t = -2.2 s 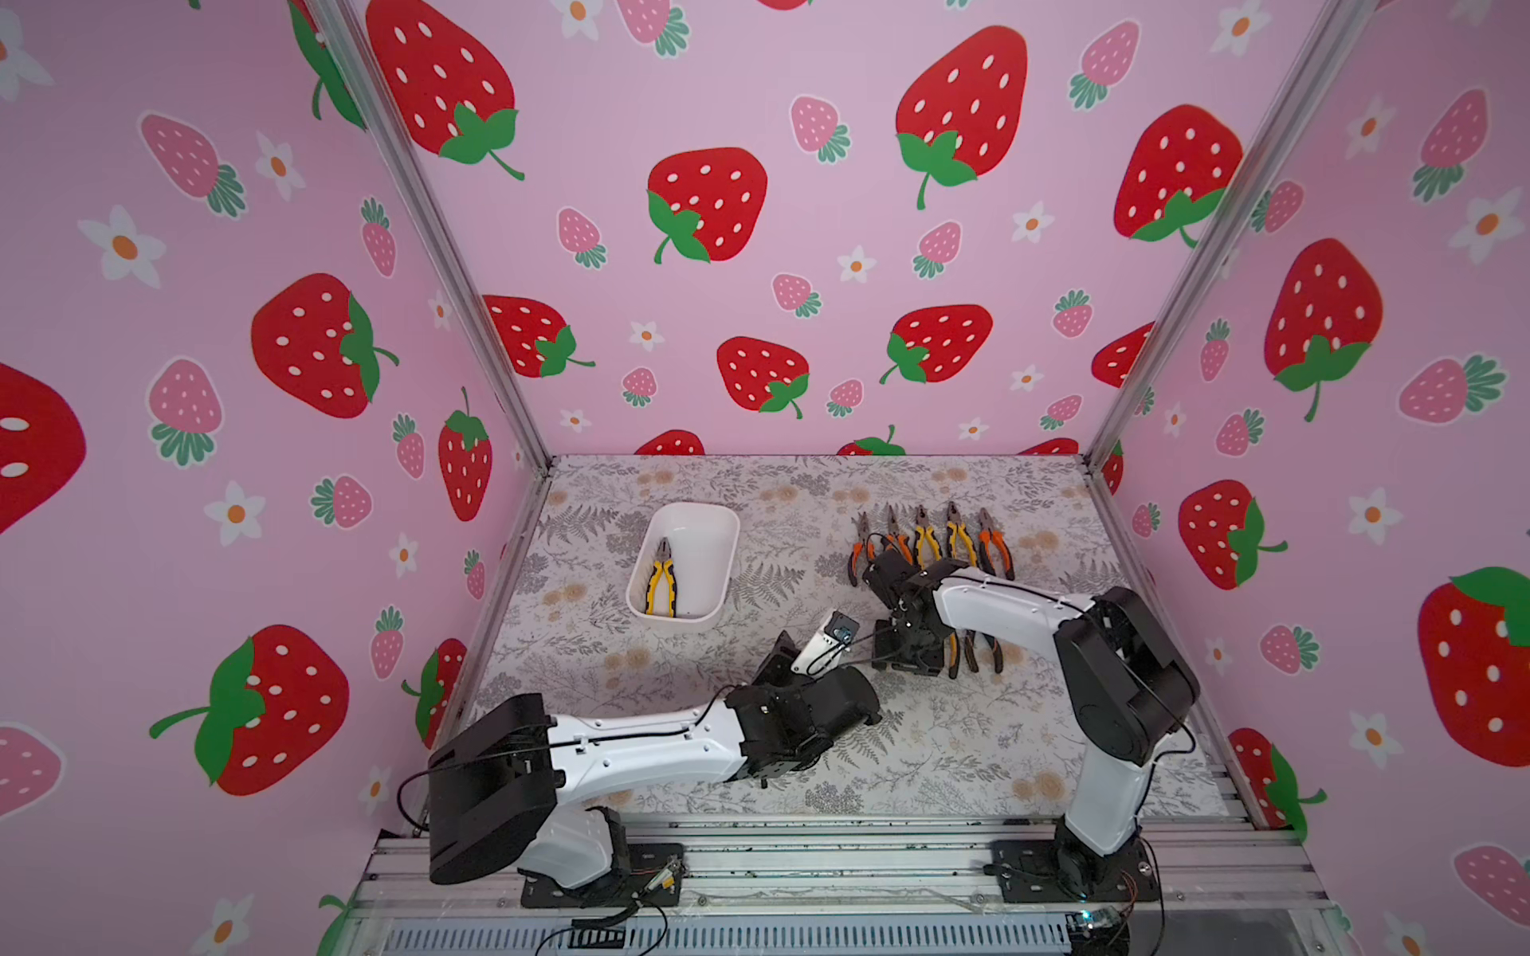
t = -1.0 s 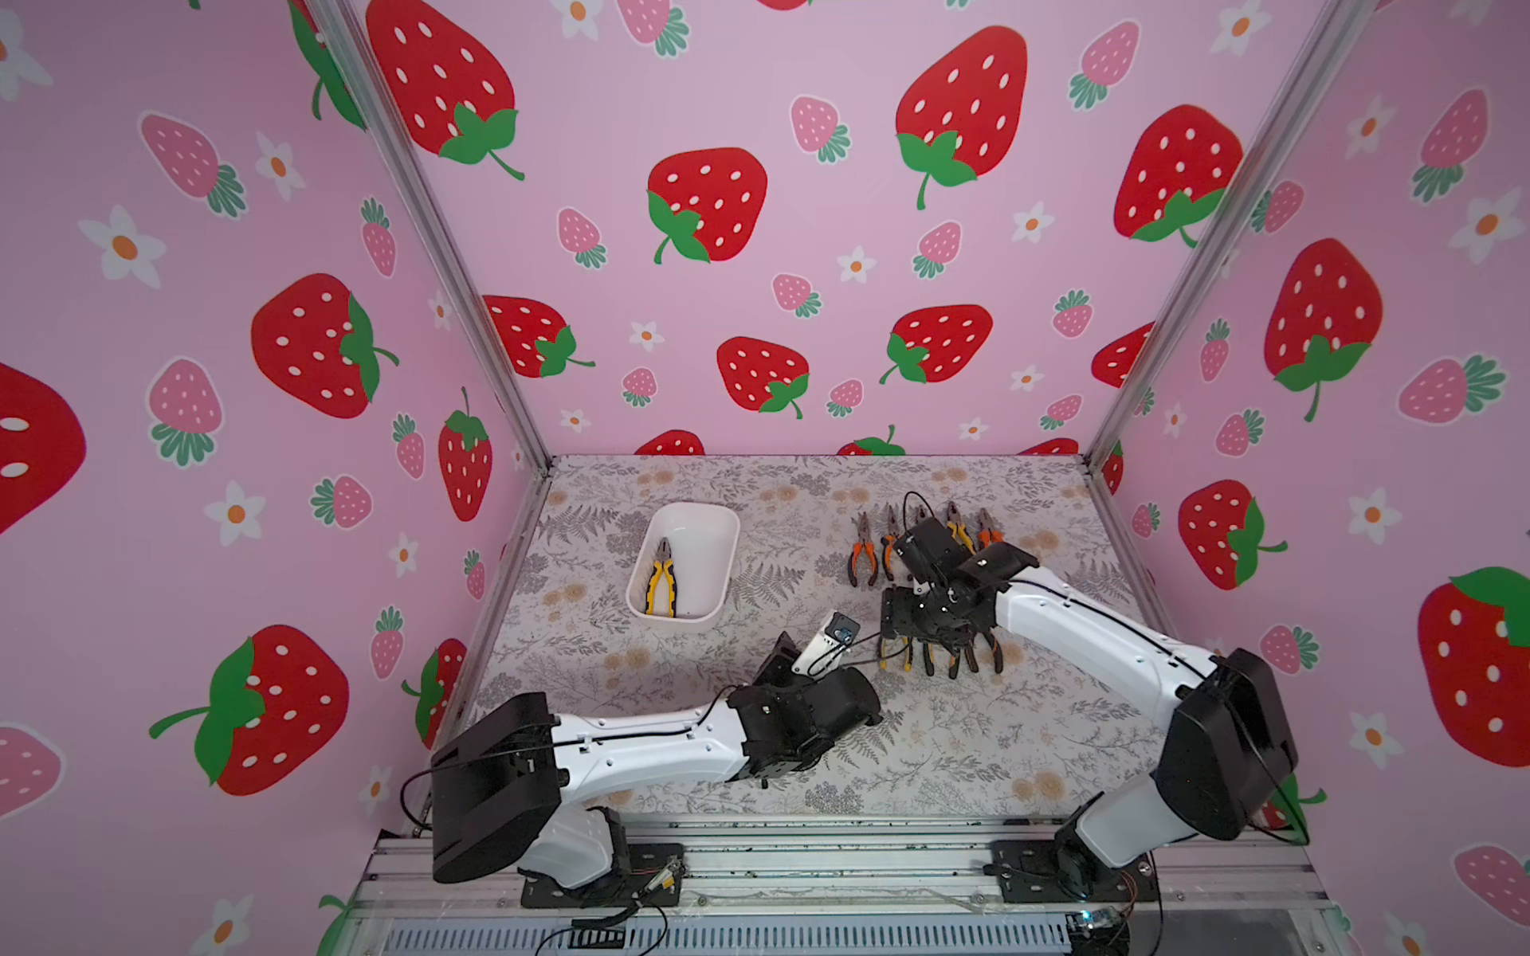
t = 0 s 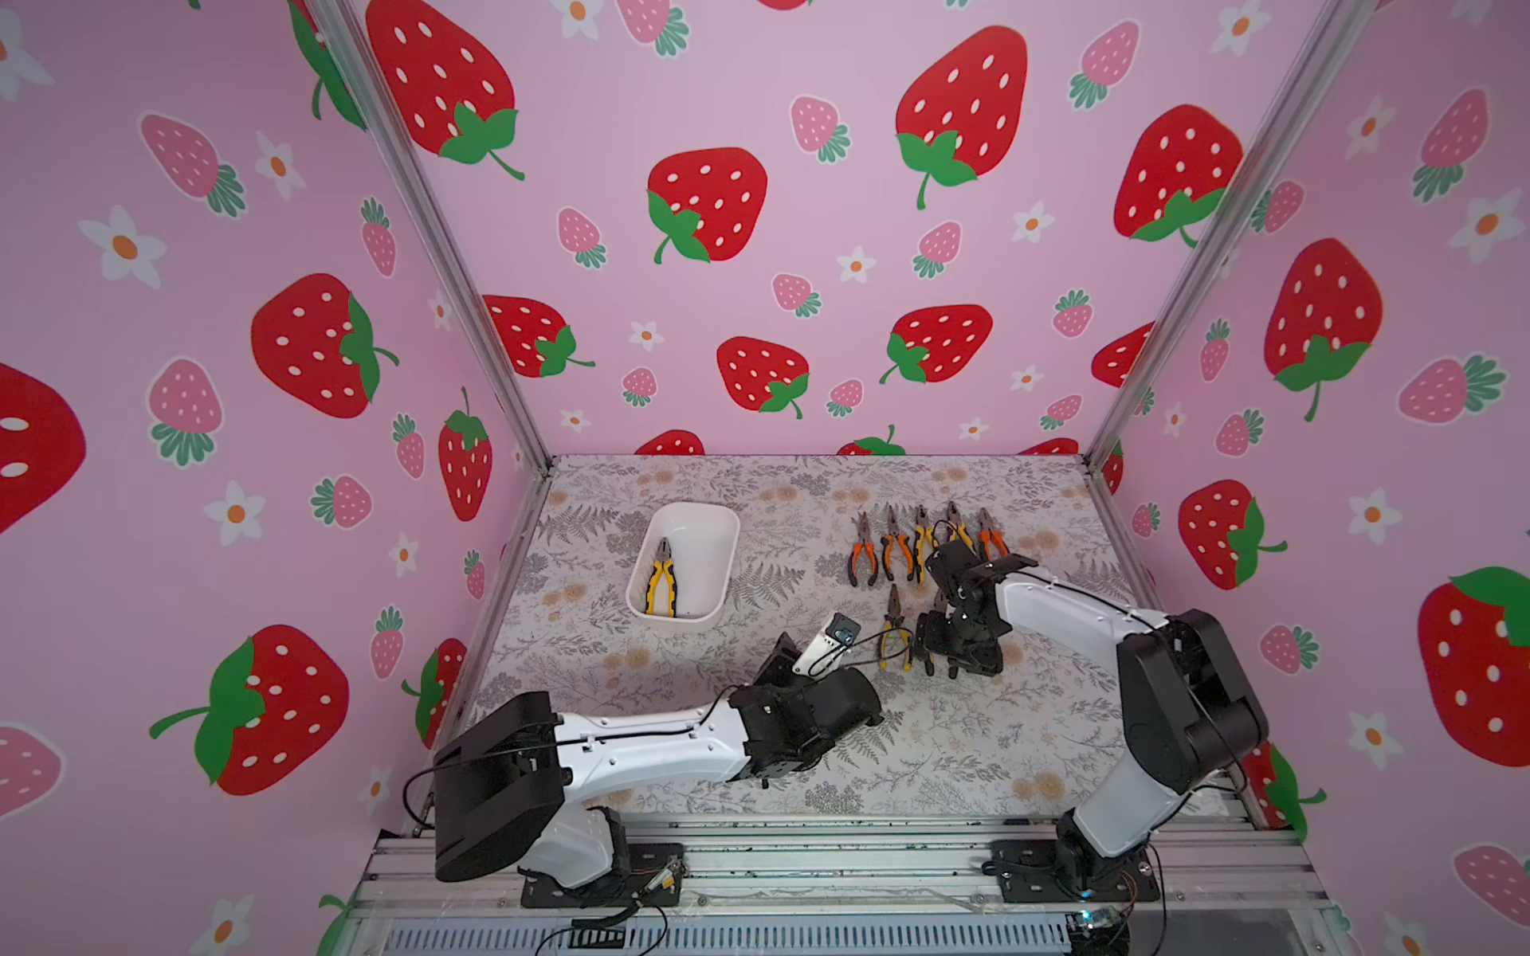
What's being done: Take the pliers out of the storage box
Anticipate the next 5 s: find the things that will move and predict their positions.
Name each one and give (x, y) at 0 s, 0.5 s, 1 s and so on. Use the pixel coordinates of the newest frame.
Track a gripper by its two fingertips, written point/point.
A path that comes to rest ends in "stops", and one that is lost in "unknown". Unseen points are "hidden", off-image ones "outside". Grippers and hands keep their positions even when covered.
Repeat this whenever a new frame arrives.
robot's left gripper: (786, 637)/(812, 653) (786, 638)/(812, 654) (786, 638)/(812, 654) (787, 637)/(813, 653) (787, 638)/(812, 653) (750, 616)/(785, 631) (682, 583)/(713, 583) (669, 600)/(698, 600) (679, 599)/(706, 597) (704, 591)/(730, 588) (673, 576)/(701, 573)
robot's right gripper: (927, 661)/(975, 672) (928, 669)/(970, 678) (932, 672)/(968, 677) (931, 673)/(967, 676) (925, 670)/(968, 675) (911, 627)/(960, 632) (890, 641)/(937, 643) (880, 652)/(925, 655) stops

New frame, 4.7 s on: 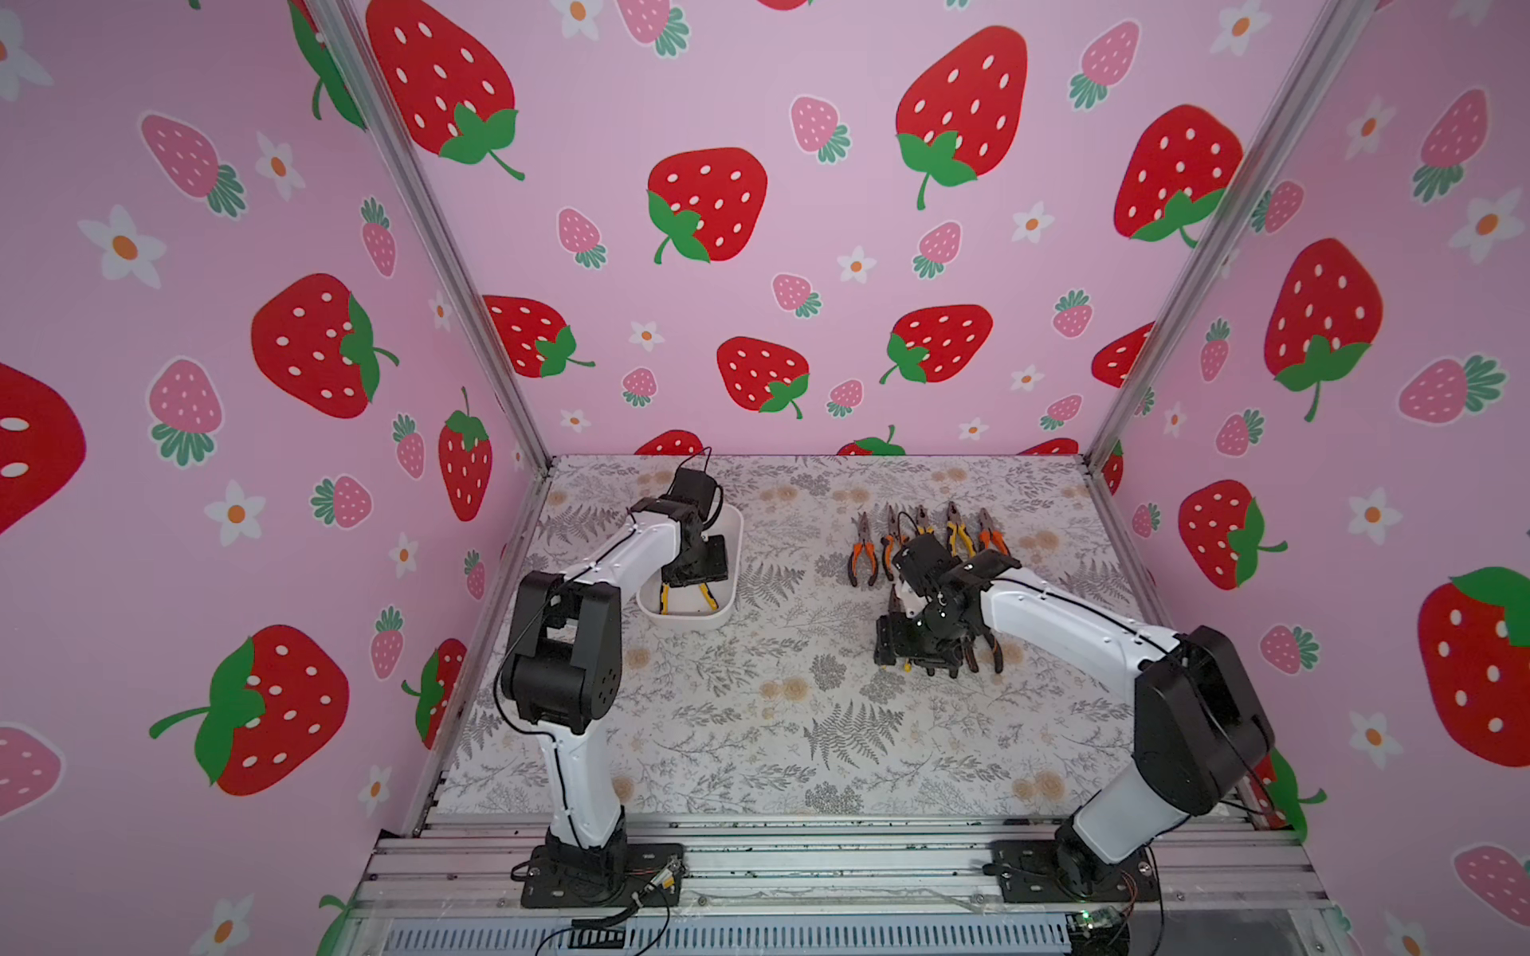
yellow and black pliers: (684, 581) (684, 582) (683, 583) (681, 581) (696, 564) hidden (774, 664) (777, 664) (795, 656) (820, 643) (820, 643)
robot's left gripper: (695, 578)/(723, 574) (667, 595)/(695, 592) (658, 605)/(687, 600) (667, 599)/(674, 597) (679, 570)/(686, 570) (742, 579)/(749, 582) (775, 577)/(781, 581) (785, 574)/(791, 578) (789, 572)/(795, 576) (791, 567)/(797, 571) (732, 588)/(758, 594)
robot's right gripper: (883, 663)/(927, 665) (882, 665)/(926, 667) (883, 668)/(927, 670) (884, 667)/(927, 670) (876, 645)/(919, 647) (835, 483)/(878, 494) (823, 503)/(859, 520) (814, 534)/(849, 551) (814, 545)/(835, 555) (833, 552)/(834, 552) (819, 621)/(869, 619)

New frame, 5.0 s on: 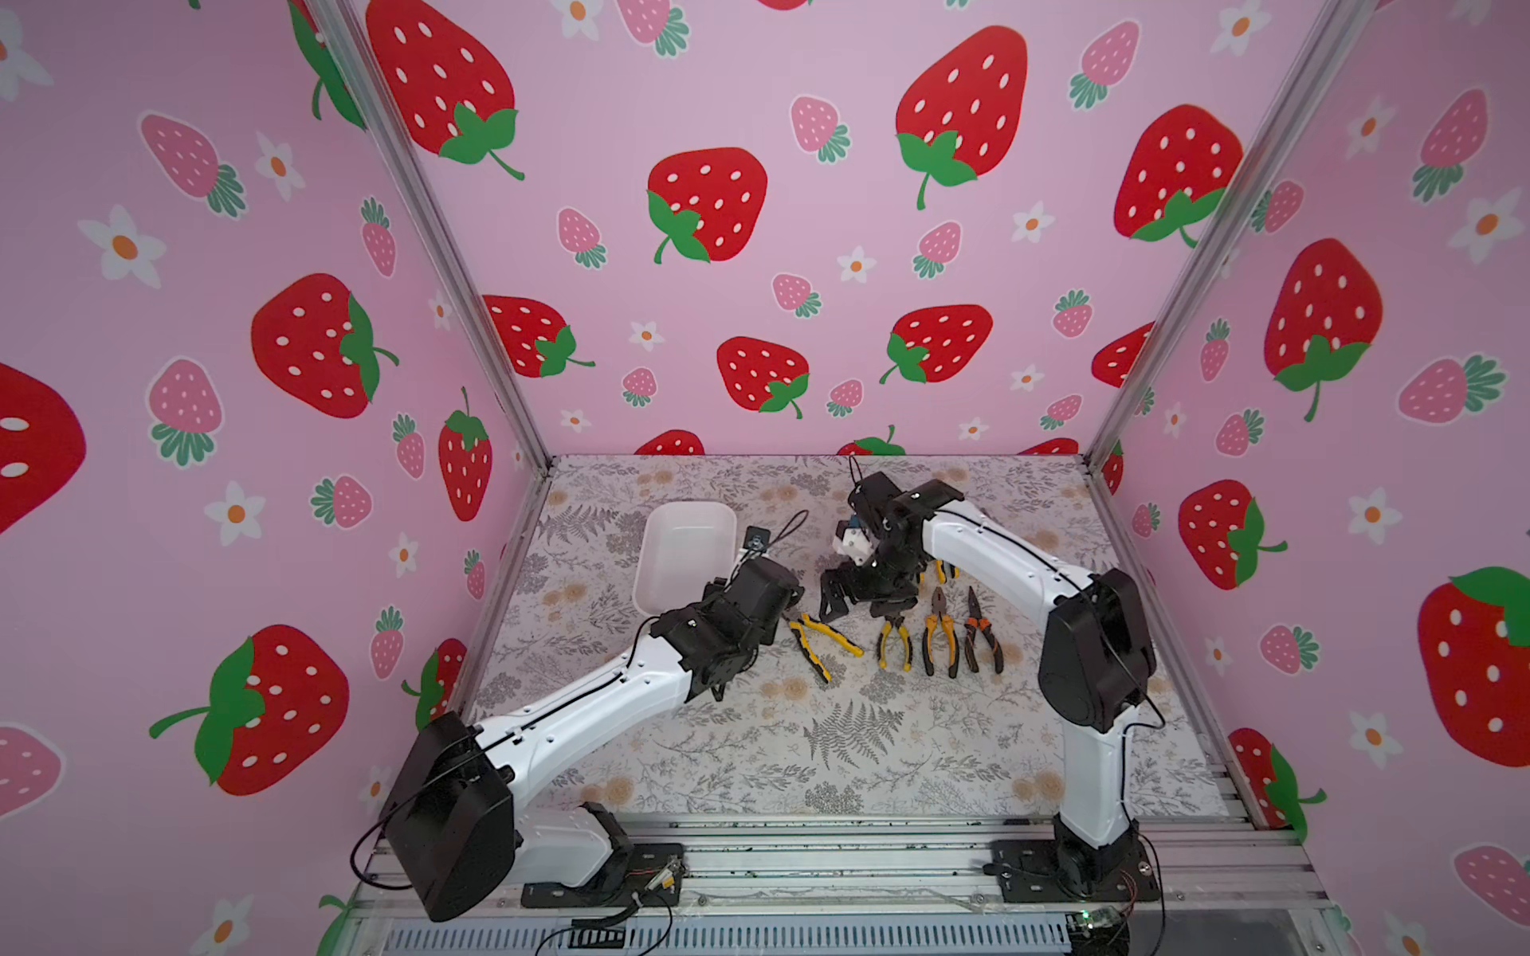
yellow and black pliers: (820, 643) (820, 643) (825, 641) (835, 641) (851, 641) (871, 636) (865, 639) stops
robot's left gripper: (731, 588)/(757, 594) (696, 626)/(721, 622) (700, 627)/(725, 623) stops
robot's right gripper: (819, 621)/(869, 619) (788, 639)/(832, 611) (793, 629)/(823, 608) (816, 629)/(831, 622) (849, 614)/(867, 615) (865, 612)/(883, 615) (860, 615)/(878, 618) (858, 621)/(876, 624) (852, 618)/(870, 620) stops

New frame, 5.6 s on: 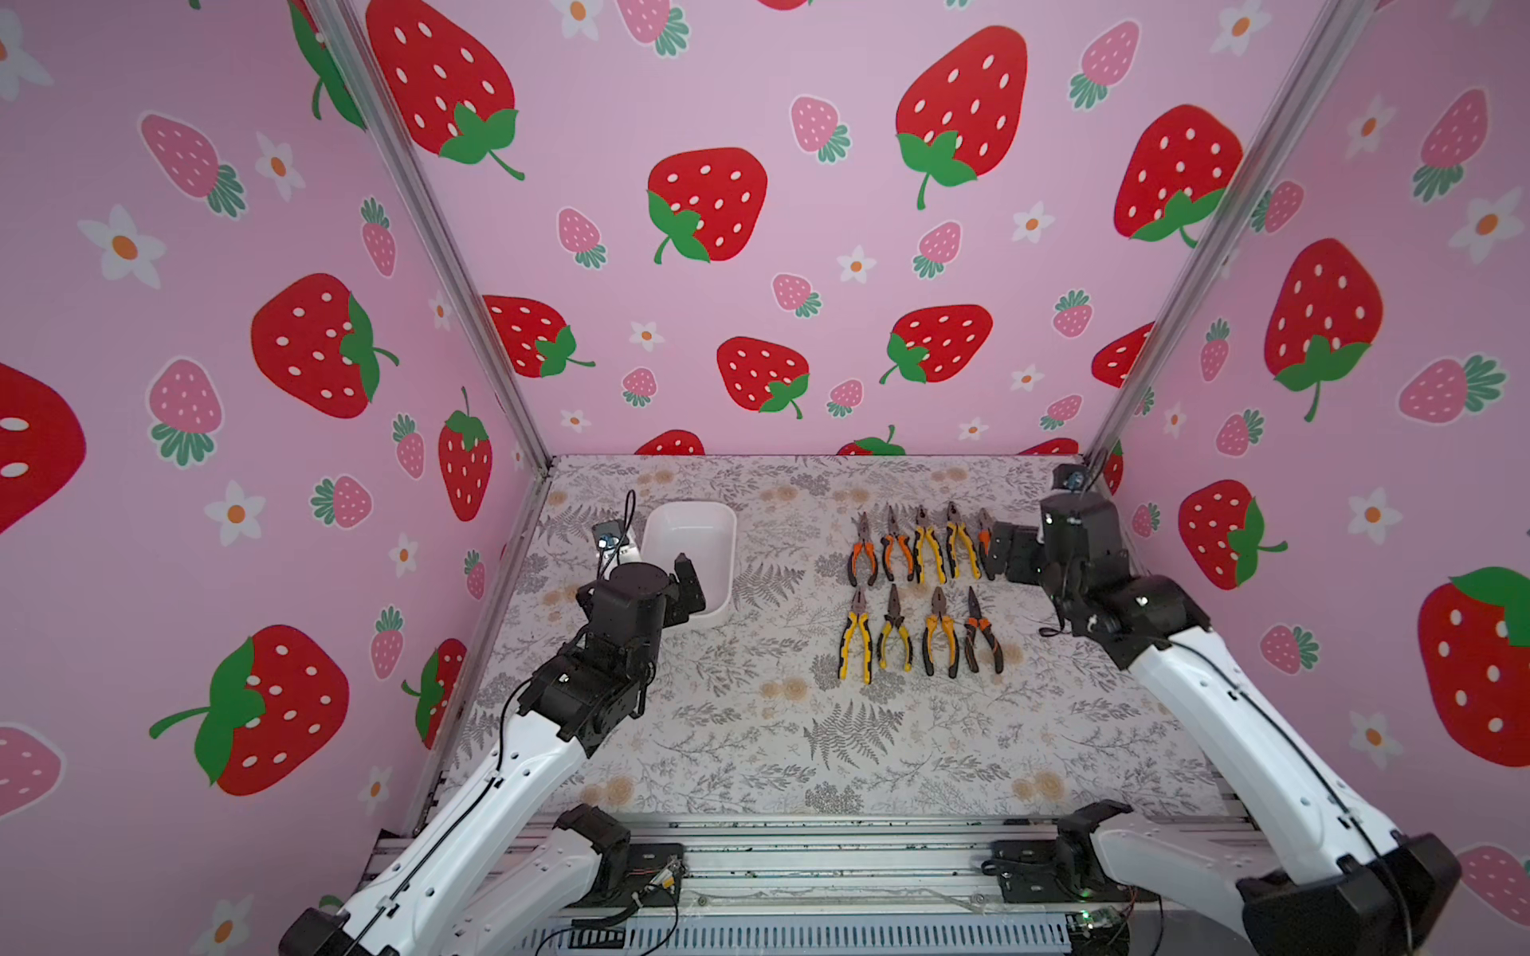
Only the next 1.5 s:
robot's left gripper: (616, 576)/(684, 559) (562, 629)/(626, 618) (620, 588)/(674, 589) (628, 583)/(682, 587)
robot's right gripper: (989, 536)/(1059, 543) (992, 624)/(1053, 625) (1004, 586)/(1061, 593) (998, 581)/(1053, 587)

